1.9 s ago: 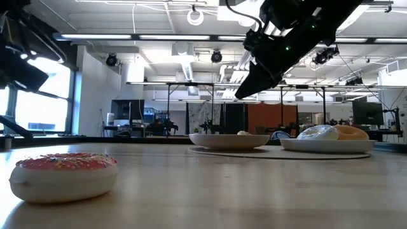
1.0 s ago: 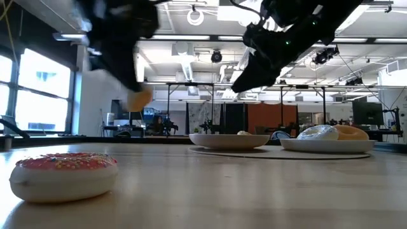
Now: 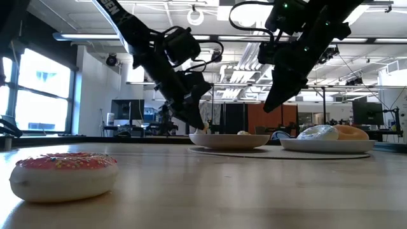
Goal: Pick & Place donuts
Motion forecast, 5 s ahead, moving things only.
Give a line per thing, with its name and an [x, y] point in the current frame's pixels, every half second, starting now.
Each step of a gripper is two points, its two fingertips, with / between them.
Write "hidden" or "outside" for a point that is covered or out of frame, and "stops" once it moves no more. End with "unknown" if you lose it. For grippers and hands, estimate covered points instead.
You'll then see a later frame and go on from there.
pink frosted donut with sprinkles: [64, 177] [64, 177] [64, 177] [64, 177] [64, 177] [34, 188] [88, 168] [165, 141] [226, 120] hidden hidden
robot's left gripper: [202, 129]/[203, 129] [200, 129]/[205, 128] [202, 93]/[206, 88] outside outside outside outside outside outside outside [81, 30]/[76, 16]
robot's right gripper: [264, 110]/[265, 112] [264, 110]/[265, 112] [259, 104]/[260, 108] [214, 67]/[213, 76] [133, 116]/[140, 122] [51, 176]/[71, 185] [51, 176]/[53, 177] [165, 86]/[165, 86] [220, 109]/[220, 109] [219, 119]/[220, 119] [183, 77]/[184, 79]

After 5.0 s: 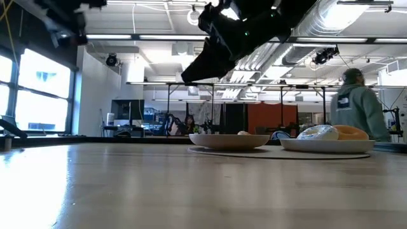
green frosted donut: hidden hidden hidden hidden [169, 98] [199, 105] [205, 128] hidden hidden hidden hidden
robot's left gripper: [81, 30]/[76, 16] outside outside outside [156, 101]/[156, 100] [199, 100]/[200, 100] [201, 127]/[204, 125] [184, 70]/[187, 66] [123, 29]/[123, 22] [96, 43]/[94, 37] [98, 50]/[95, 43]
robot's right gripper: [183, 77]/[184, 79] [184, 80]/[187, 82] [182, 77]/[185, 79] [182, 77]/[185, 79] [248, 52]/[248, 57] [275, 54]/[275, 58] [275, 55]/[274, 58] [288, 26]/[287, 29] [318, 23]/[315, 28] [326, 34]/[323, 41] [317, 54]/[314, 60]

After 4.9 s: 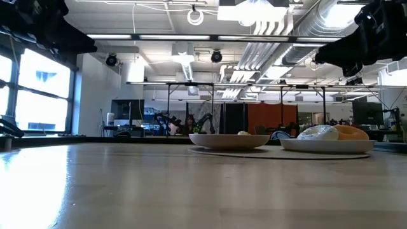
robot's right gripper: [319, 51]/[316, 56] [315, 60]/[312, 65] stops

